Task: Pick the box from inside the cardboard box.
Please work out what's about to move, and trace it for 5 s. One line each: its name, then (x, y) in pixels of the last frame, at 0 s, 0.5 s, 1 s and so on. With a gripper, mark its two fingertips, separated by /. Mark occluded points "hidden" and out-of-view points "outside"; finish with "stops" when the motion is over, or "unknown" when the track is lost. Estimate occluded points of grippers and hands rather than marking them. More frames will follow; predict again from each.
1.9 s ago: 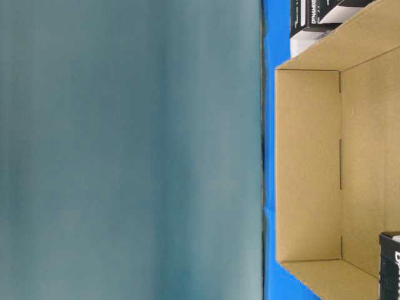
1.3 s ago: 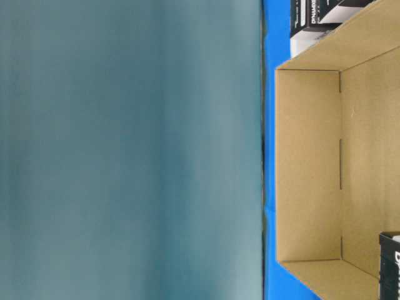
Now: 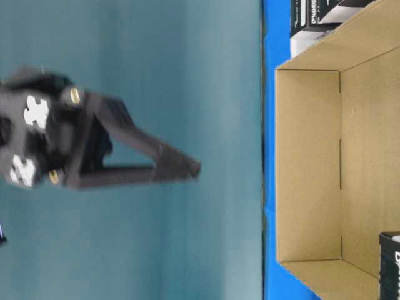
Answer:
black and white Dynamixel box: (399, 280) (399, 280) (399, 280) (399, 280) (399, 280) (399, 280) (399, 280) (399, 280) (398, 274) (382, 264) (366, 257)
black robot gripper: (199, 169)/(198, 166) (246, 229)/(246, 224) (258, 258)/(258, 239) (322, 291)/(319, 258) (374, 299)/(369, 268) (390, 298)/(384, 269) (399, 299)/(399, 272) (399, 297)/(397, 271) (391, 292)/(383, 264) (367, 278)/(357, 251) (347, 266)/(339, 241)

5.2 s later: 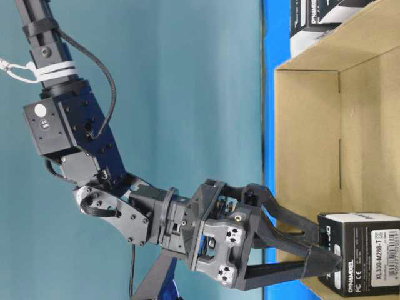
black and white Dynamixel box: (361, 254) (357, 250) (356, 249) (356, 249) (356, 249) (356, 249) (356, 249) (356, 249) (356, 249) (318, 250) (128, 238)
black robot gripper: (342, 263)/(334, 238) (281, 266)/(281, 242) (158, 266)/(174, 248) (99, 248)/(115, 232) (163, 235)/(166, 222) (248, 240)/(245, 230) (334, 244)/(325, 237) (369, 249)/(350, 240) (380, 253)/(359, 244) (338, 254)/(324, 245) (132, 244)/(136, 234)

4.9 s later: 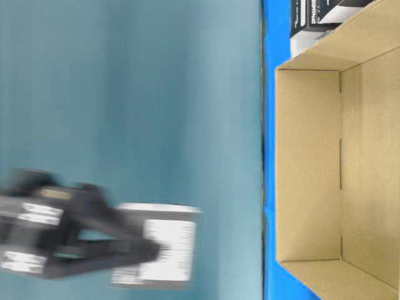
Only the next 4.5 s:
black and white Dynamixel box: (155, 246) (13, 207) hidden hidden hidden hidden hidden hidden hidden hidden
black robot gripper: (159, 251)/(161, 241) (14, 211)/(28, 206) outside outside outside outside outside outside outside outside

